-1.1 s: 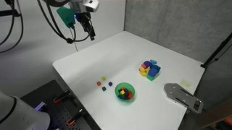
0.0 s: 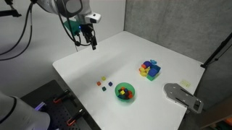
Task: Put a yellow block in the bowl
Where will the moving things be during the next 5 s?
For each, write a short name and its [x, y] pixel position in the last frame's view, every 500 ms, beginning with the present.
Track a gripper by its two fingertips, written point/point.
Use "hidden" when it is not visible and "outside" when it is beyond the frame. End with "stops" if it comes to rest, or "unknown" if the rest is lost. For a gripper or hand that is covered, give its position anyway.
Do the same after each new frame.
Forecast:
yellow block: [104, 78] [104, 78] [104, 78] [104, 78] [104, 78] [104, 78] hidden [104, 77] [110, 78] [116, 78] [121, 80]
gripper: [94, 50]/[88, 43] [98, 60]/[93, 54] [103, 68]/[98, 62] [105, 75]/[100, 70] [106, 80]/[100, 75] [105, 80]/[100, 76] [105, 80]/[102, 77] [105, 77]/[104, 76] [110, 75]/[108, 73] [118, 75]/[117, 74] [124, 81]/[122, 79]

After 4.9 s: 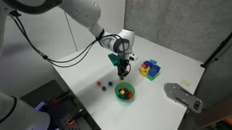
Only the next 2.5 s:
yellow block: [121, 78] [122, 85] [123, 91] stops
gripper: [122, 80]/[121, 77] [126, 86]/[124, 82] [123, 80]/[118, 74] [119, 65]/[112, 59] [114, 54]/[106, 48] [109, 48]/[100, 42]

